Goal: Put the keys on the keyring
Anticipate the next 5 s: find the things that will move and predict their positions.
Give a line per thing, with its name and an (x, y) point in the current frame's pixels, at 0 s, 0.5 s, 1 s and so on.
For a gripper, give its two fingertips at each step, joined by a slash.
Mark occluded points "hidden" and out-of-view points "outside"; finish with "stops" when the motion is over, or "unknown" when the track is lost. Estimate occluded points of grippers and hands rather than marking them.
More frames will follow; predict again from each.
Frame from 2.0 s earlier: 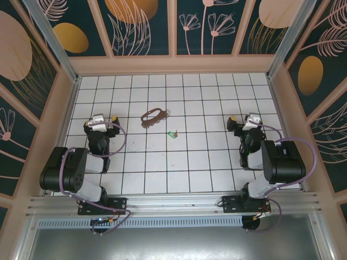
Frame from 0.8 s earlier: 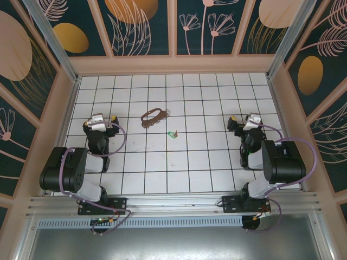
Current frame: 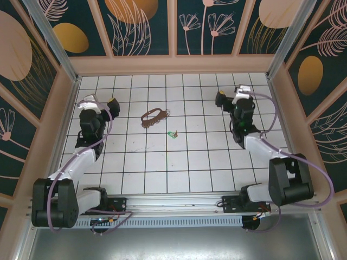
metal keyring holder with rings: (155, 118) (155, 118) (155, 118) (155, 118) (155, 118) (155, 118) (155, 118) (155, 118) (155, 118) (156, 123) (158, 127)
robot's left gripper: (94, 105)/(112, 99) (123, 111)/(138, 108) (127, 113)/(141, 110) stops
robot's right gripper: (222, 92)/(242, 95) (179, 95)/(192, 92) (170, 104)/(177, 102) (168, 107)/(172, 105) (168, 110)/(170, 109) (167, 110)/(169, 110) (166, 109)/(167, 109) (165, 111)/(168, 110) (167, 111)/(168, 111) (168, 116)/(168, 116) (172, 126)/(174, 125)

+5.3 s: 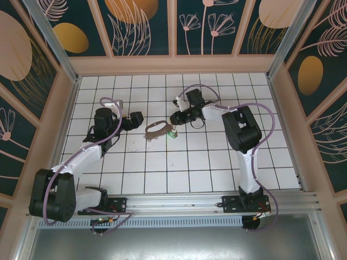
metal keyring holder with rings: (159, 130) (159, 130) (159, 130) (159, 130) (159, 130) (159, 129) (159, 129) (165, 129) (174, 131) (174, 133) (175, 135)
robot's left gripper: (126, 116)/(141, 114) (126, 116)/(141, 114) (126, 116)/(141, 114) (126, 116)/(141, 114) (126, 116)/(141, 113) (126, 116)/(140, 114) (125, 117)/(140, 114) (126, 117)/(141, 115) (136, 113)/(148, 117) (155, 119)/(161, 128) (162, 119)/(167, 128)

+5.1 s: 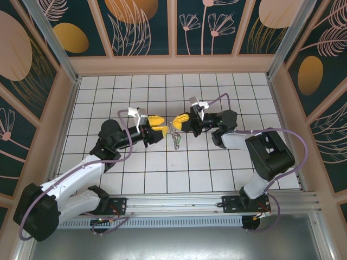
metal keyring holder with rings: (175, 136) (171, 139) (172, 137) (171, 139) (171, 144) (174, 149) (173, 149) (172, 150) (173, 154) (174, 156) (173, 157)
robot's left gripper: (164, 120)/(168, 127) (168, 124)/(170, 128) (169, 126)/(170, 128) (169, 128)/(169, 128) (169, 130)/(169, 130) (171, 137)/(171, 137) (171, 139)/(171, 139) (172, 141)/(172, 141) (171, 143)/(171, 143) (173, 145)/(173, 145) (173, 147)/(173, 147)
robot's right gripper: (174, 123)/(174, 123) (172, 125)/(172, 125) (172, 126)/(172, 126) (172, 126)/(172, 126) (177, 115)/(177, 109) (173, 134)/(174, 129) (174, 139)/(175, 134) (173, 143)/(174, 139) (173, 145)/(173, 140) (174, 146)/(175, 141) (175, 147)/(176, 142)

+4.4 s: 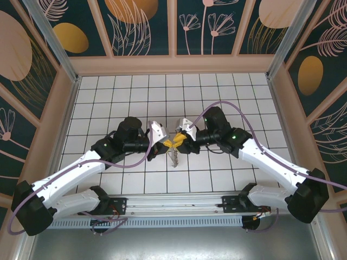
robot's right gripper: (173, 146)/(174, 141) (175, 147)/(176, 142) (175, 147)/(175, 146) (175, 148)/(175, 147) (177, 147)/(177, 147) (182, 144)/(182, 144) (182, 144)/(182, 144) (181, 144)/(181, 144) (181, 145)/(181, 145) (181, 145)/(181, 145) (182, 145)/(183, 136)

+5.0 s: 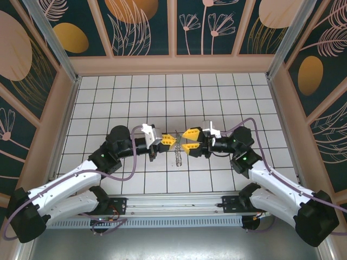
metal keyring holder with rings: (178, 152) (169, 146) (163, 142) (160, 145) (158, 146) stops
key with green tag: (178, 138) (178, 138) (178, 138) (178, 138) (178, 138) (178, 138) (178, 137) (178, 137) (178, 137) (183, 147) (185, 150)
robot's left gripper: (175, 140)/(175, 140) (166, 135)/(166, 135) (162, 135)/(162, 135) (156, 137)/(156, 137) stops
robot's right gripper: (182, 145)/(183, 136) (186, 123)/(192, 116) (181, 129)/(189, 126) (175, 132)/(184, 129) (177, 140)/(183, 136) (179, 138)/(183, 135) (178, 137)/(182, 134) (179, 136)/(180, 135) (179, 135)/(179, 135) (185, 146)/(185, 146) (184, 146)/(188, 143)

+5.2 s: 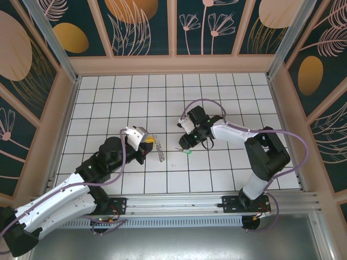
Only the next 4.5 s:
metal keyring holder with rings: (159, 149) (155, 145) (156, 148) (157, 148) (158, 148) (156, 146) (163, 150) (164, 153) (166, 157) (168, 160)
key with green tag: (185, 151) (185, 151) (185, 151) (185, 151) (185, 151) (182, 148) (177, 142) (176, 146) (174, 149) (172, 153)
robot's left gripper: (154, 139)/(154, 139) (154, 140)/(154, 140) (154, 139)/(154, 139) (154, 139)/(154, 139) (154, 139)/(154, 139) (154, 139)/(154, 139) (160, 144)/(160, 144) (167, 148)/(167, 148) stops
robot's right gripper: (182, 145)/(187, 142) (182, 150)/(186, 148) (182, 150)/(185, 148) (183, 149)/(184, 148) (183, 150)/(184, 149) (183, 146)/(183, 146) (178, 140)/(178, 140) (178, 143)/(178, 143) (176, 149)/(176, 149) (175, 151)/(175, 151)

